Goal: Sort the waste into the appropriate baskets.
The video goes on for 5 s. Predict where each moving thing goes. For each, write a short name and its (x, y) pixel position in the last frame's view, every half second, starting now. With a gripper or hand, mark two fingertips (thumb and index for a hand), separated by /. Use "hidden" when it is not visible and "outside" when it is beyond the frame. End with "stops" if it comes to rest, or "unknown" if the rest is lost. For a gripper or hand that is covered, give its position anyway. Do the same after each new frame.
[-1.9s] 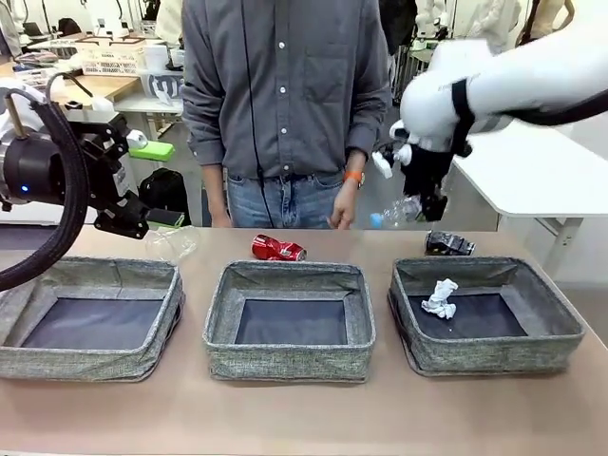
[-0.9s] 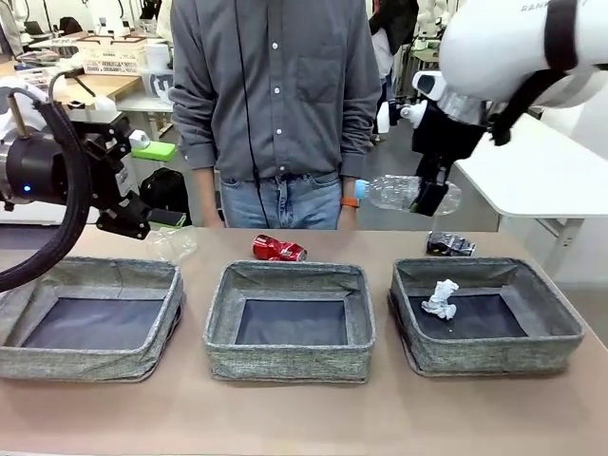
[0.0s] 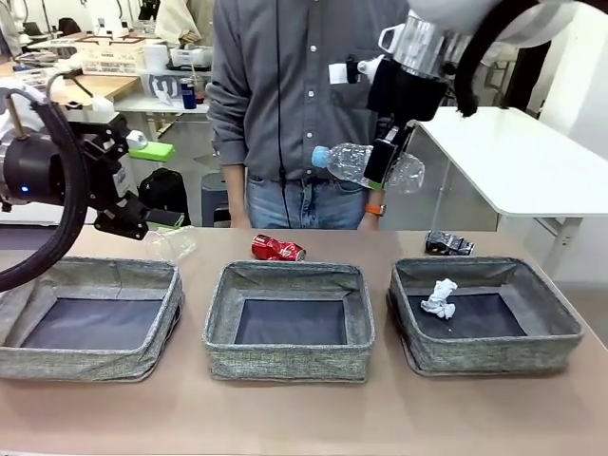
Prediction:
clear plastic bottle with blue cap: (370, 166) (370, 167) (342, 138) (309, 114) (295, 71) (298, 51) (302, 44) stops
hand on the left: (250, 237)/(243, 248) (234, 237)/(227, 249) (235, 237)/(229, 249) (238, 237)/(231, 249) (238, 237)/(231, 249) (236, 237)/(230, 249) (235, 237)/(229, 249) (235, 237)/(228, 248) (239, 233)/(230, 245) (191, 158)/(169, 162) (157, 204)/(124, 226)
hand on the right: (358, 243)/(363, 255) (341, 242)/(346, 253) stops
robot's right gripper: (392, 192)/(390, 199) (386, 189)/(381, 195) (351, 161)/(342, 165) (311, 137)/(294, 139) (291, 98)/(272, 100) (304, 71)/(285, 73) stops

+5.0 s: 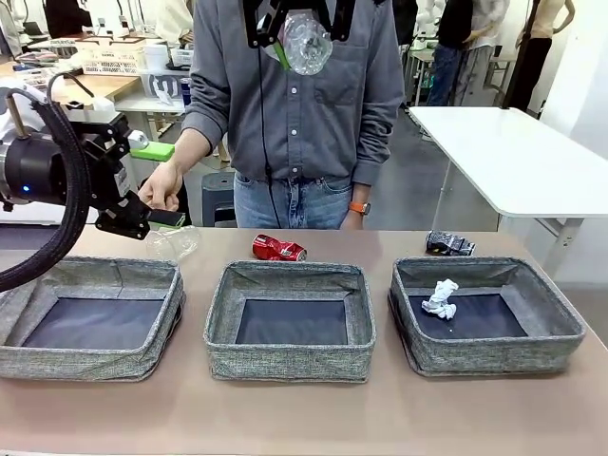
clear plastic bottle with blue cap: (302, 44) (302, 44) (231, 115) (143, 185) (124, 203) (84, 262) (80, 296) (87, 320) (94, 339) stops
hand on the left: (157, 204)/(124, 226) (157, 205)/(123, 229) (157, 209)/(122, 232) (157, 210)/(122, 232) (157, 210)/(122, 233) (157, 210)/(123, 232) (158, 208)/(125, 230) (161, 205)/(127, 227) (165, 200)/(132, 225) (181, 207)/(155, 231) (198, 220)/(181, 238)
robot's left gripper: (173, 159)/(184, 219) (173, 159)/(184, 219) (92, 182)/(77, 230) outside outside stops
robot's right gripper: (305, 73)/(285, 74) (305, 73)/(285, 75) (224, 143)/(208, 146) (139, 212)/(124, 215) (137, 215)/(122, 219) (92, 290)/(80, 297) (104, 266)/(76, 284) (104, 266)/(74, 286) (111, 253)/(73, 277) (154, 215)/(107, 224) (227, 210)/(175, 203)

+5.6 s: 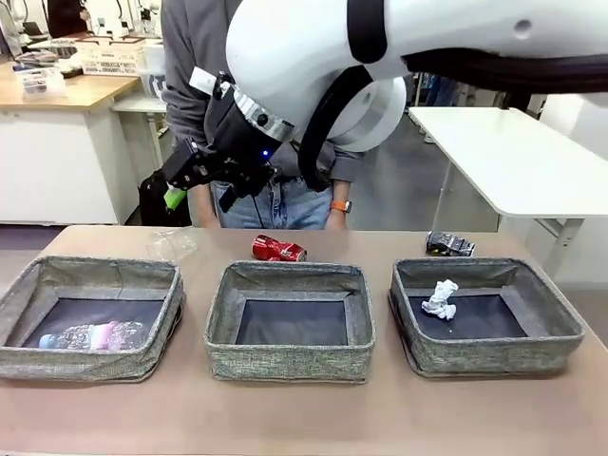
hand on the left: (219, 236)/(211, 248) (237, 237)/(230, 249) (251, 236)/(244, 248) (249, 236)/(242, 248) (252, 225)/(249, 238) (255, 215)/(256, 228) (248, 207)/(244, 223) (235, 200)/(220, 220) (221, 192)/(196, 218) stops
hand on the right: (325, 241)/(331, 253) (337, 242)/(343, 254) (353, 242)/(359, 254) (346, 242)/(351, 254) (344, 242)/(350, 254) stops
robot's left gripper: outside (45, 139)/(59, 203) (130, 144)/(143, 204) (136, 161)/(148, 220) (135, 153)/(147, 213) (135, 153)/(147, 213) (135, 153)/(147, 213) (135, 153)/(147, 213) (139, 160)/(147, 217) (166, 203)/(136, 224) (152, 217)/(111, 215)
robot's right gripper: (222, 208)/(171, 201) (280, 190)/(236, 151) (410, 214)/(397, 154) (419, 210)/(410, 152) (425, 202)/(417, 143) stops

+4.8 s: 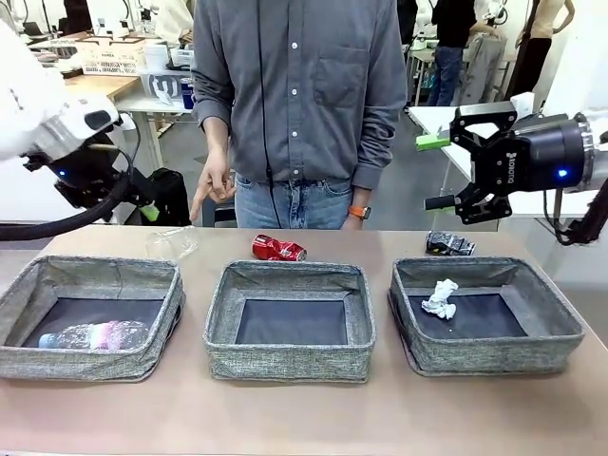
clear plastic cup: (173, 244) (173, 244) (173, 244) (173, 244) (173, 244) (173, 244) (173, 244) (173, 244) (172, 245) (159, 241) (137, 232)
hand on the left: (219, 193)/(192, 219) (219, 193)/(192, 219) (219, 193)/(191, 219) (221, 193)/(193, 219) (223, 193)/(195, 219) (226, 195)/(199, 220) (228, 197)/(200, 223) (229, 198)/(201, 224) (229, 198)/(201, 224) (228, 206)/(205, 230) (227, 220)/(211, 238)
robot's left gripper: (153, 216)/(112, 216) (159, 219)/(119, 221) (161, 196)/(124, 194) (171, 204)/(139, 199) (178, 226)/(148, 221) (189, 240)/(161, 235) (190, 249)/(162, 244) (186, 252)/(166, 248) (184, 251)/(169, 248) (181, 250)/(170, 248) (164, 218)/(151, 216)

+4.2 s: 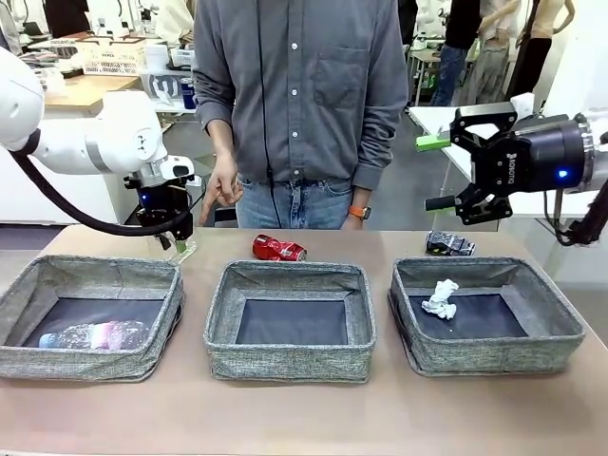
clear plastic cup: (172, 246) (150, 238) (129, 229) (112, 222) (116, 219) (248, 175) (314, 140) (305, 121) (296, 102) (291, 91) (291, 91)
hand on the left: (229, 198)/(201, 224) (228, 212)/(207, 233) (226, 226)/(214, 242) (224, 237)/(217, 249) (216, 237)/(209, 249) (218, 237)/(212, 249) (233, 237)/(227, 249) (236, 237)/(230, 249) (239, 237)/(234, 249) (245, 233)/(240, 244) (255, 221)/(252, 233)
hand on the right: (341, 244)/(347, 256) (335, 243)/(341, 255) (329, 243)/(335, 254) (323, 242)/(329, 253) (319, 239)/(325, 251) (324, 241)/(329, 252) (335, 242)/(341, 253) (338, 243)/(343, 254) stops
robot's left gripper: (183, 251)/(169, 248) (179, 245)/(167, 243) (148, 199)/(134, 198) (121, 240)/(104, 236) (131, 227)/(115, 224) (286, 178)/(263, 180) (338, 142)/(311, 142) (311, 102)/(284, 102) stops

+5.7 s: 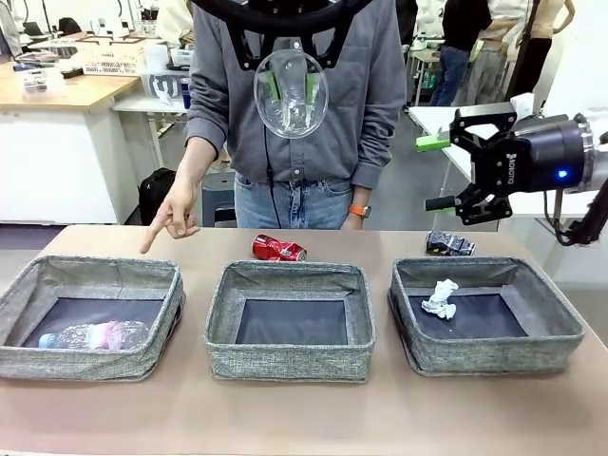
clear plastic cup: (291, 91) (277, 102) (234, 132) (116, 228) (75, 268) (79, 272) (82, 284) (78, 295) stops
hand on the left: (180, 232)/(143, 252) (178, 231)/(142, 251) (178, 230)/(142, 250) (177, 230)/(140, 250) (177, 230)/(140, 250) (177, 231)/(141, 251) (176, 231)/(140, 251) (203, 220)/(188, 234) (227, 217)/(229, 226) (217, 237)/(211, 249) (216, 237)/(210, 249)
hand on the right: (341, 244)/(347, 256) (342, 244)/(348, 256) (343, 244)/(348, 256) (341, 244)/(347, 256) (341, 245)/(347, 256) (341, 245)/(347, 256) (340, 245)/(346, 256) (337, 245)/(342, 256) (330, 243)/(336, 254) (321, 239)/(327, 251) (322, 240)/(328, 252)
robot's left gripper: (311, 102)/(284, 103) (311, 103)/(284, 103) (252, 140)/(226, 136) (122, 244)/(96, 244) (85, 264)/(61, 270) (106, 269)/(63, 281) (108, 260)/(61, 273) (115, 251)/(56, 268) (163, 224)/(111, 249) (189, 125)/(174, 181) (165, 170)/(168, 227)

